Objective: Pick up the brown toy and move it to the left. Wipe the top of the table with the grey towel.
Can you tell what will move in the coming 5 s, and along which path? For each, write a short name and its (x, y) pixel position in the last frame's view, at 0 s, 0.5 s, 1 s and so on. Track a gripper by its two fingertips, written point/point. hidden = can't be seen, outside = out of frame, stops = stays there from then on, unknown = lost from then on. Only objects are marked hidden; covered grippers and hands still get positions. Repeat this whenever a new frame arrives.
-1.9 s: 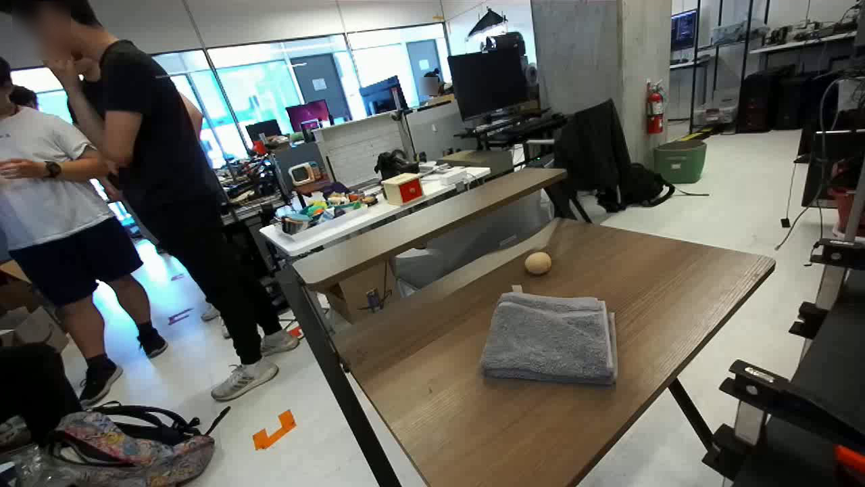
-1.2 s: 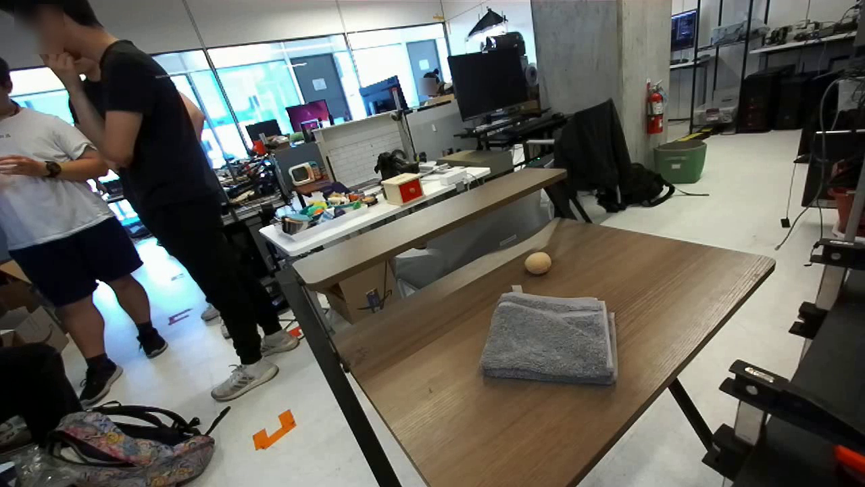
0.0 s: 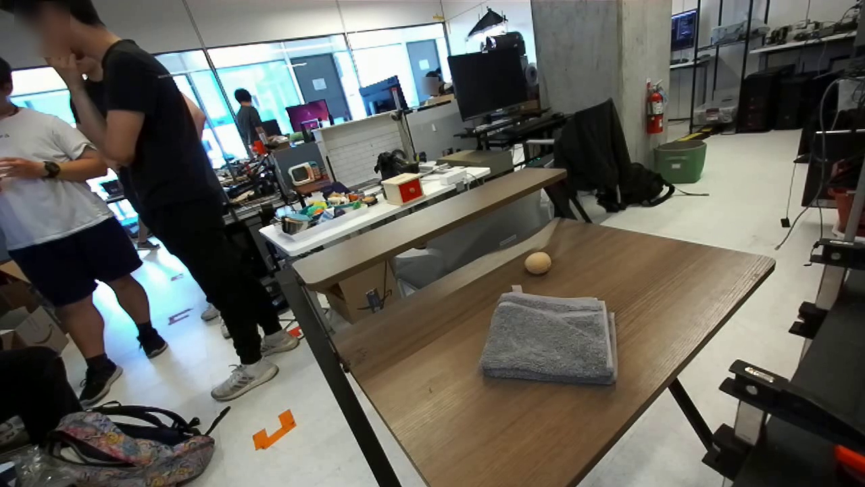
brown egg-shaped toy: (538, 262) (538, 262) (538, 262) (538, 262) (538, 262) (538, 262) (538, 262) (538, 262) (537, 264) (537, 264) (522, 271)
gripper: outside outside/(851, 32) (680, 94)/(624, 88) (650, 129)/(597, 126) (623, 141)/(568, 134) (592, 189)/(543, 189) (592, 218)/(546, 225) (586, 222)/(539, 228) (586, 251)/(539, 257) (560, 260)/(516, 263) (553, 271)/(520, 272)

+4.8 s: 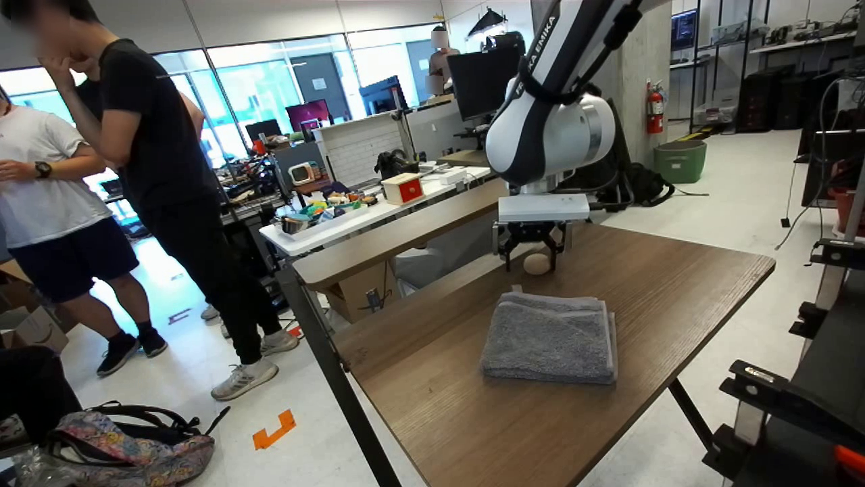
brown egg-shaped toy: (537, 264) (500, 281) (464, 298) (432, 312) (418, 314) stops
grey folded towel: (550, 340) (550, 340) (550, 340) (550, 340) (550, 340) (550, 340) (550, 340) (550, 340) (550, 340) (556, 327) (564, 309)
gripper: (553, 267)/(511, 269) (537, 273)/(520, 274) (475, 302)/(468, 301) (432, 322)/(424, 321) (426, 316)/(405, 314) (448, 294)/(402, 290) (526, 273)/(477, 279) (572, 257)/(520, 270) (570, 296)/(518, 307) (535, 316)/(481, 325) (583, 311)/(531, 323)

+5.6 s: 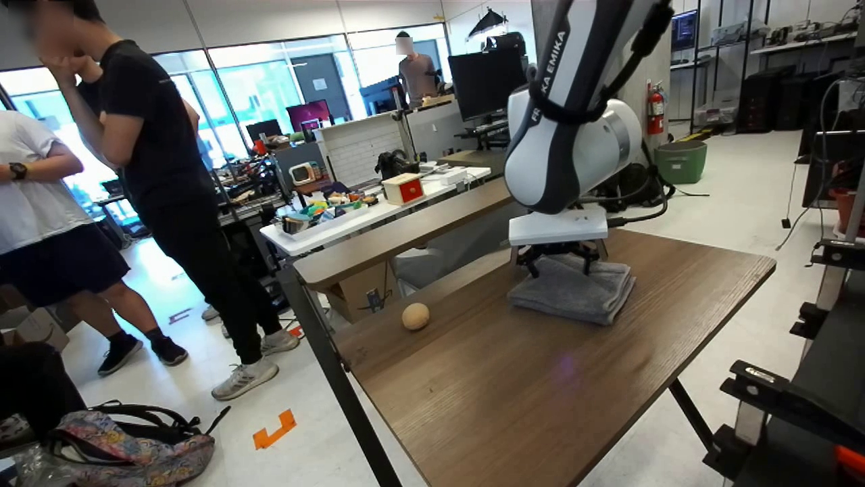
grey folded towel: (574, 288) (597, 254) (550, 262) (499, 289) (523, 305) (528, 307) (528, 307) (525, 309) (520, 312) (521, 312) (544, 296)
gripper: (585, 277)/(537, 280) (618, 248)/(576, 244) (577, 252)/(539, 243) (512, 285)/(475, 269) (545, 292)/(498, 288) (614, 262)/(563, 270) (593, 266)/(543, 269) (555, 284)/(506, 279) (542, 306)/(493, 299) (541, 306)/(492, 299) (571, 306)/(524, 300)

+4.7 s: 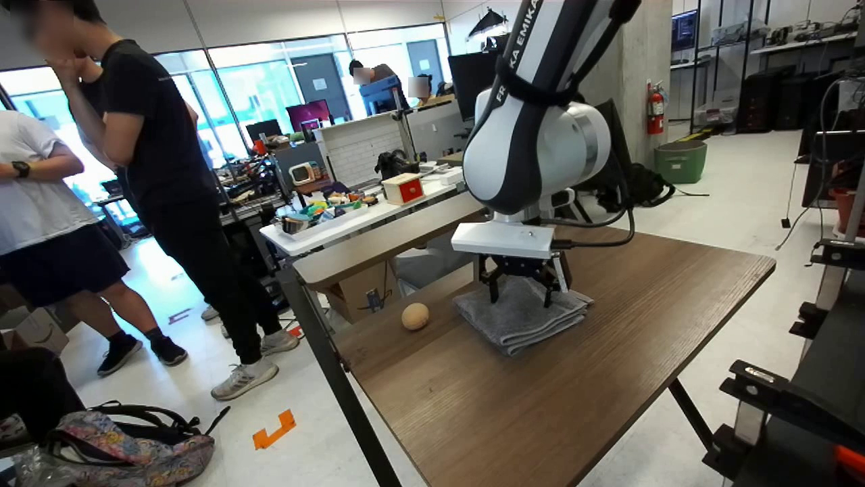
grey folded towel: (523, 311) (556, 287) (605, 257) (622, 274) (596, 315) (526, 366) (512, 354) (501, 338) (512, 349) (532, 387) (588, 331)
gripper: (547, 307)/(498, 300) (581, 297)/(535, 291) (630, 267)/(585, 262) (652, 279)/(601, 278) (619, 316)/(564, 311) (555, 363)/(496, 352) (537, 391)/(474, 377) (529, 345)/(476, 329) (544, 341)/(491, 330) (562, 392)/(497, 387) (619, 326)/(561, 324)

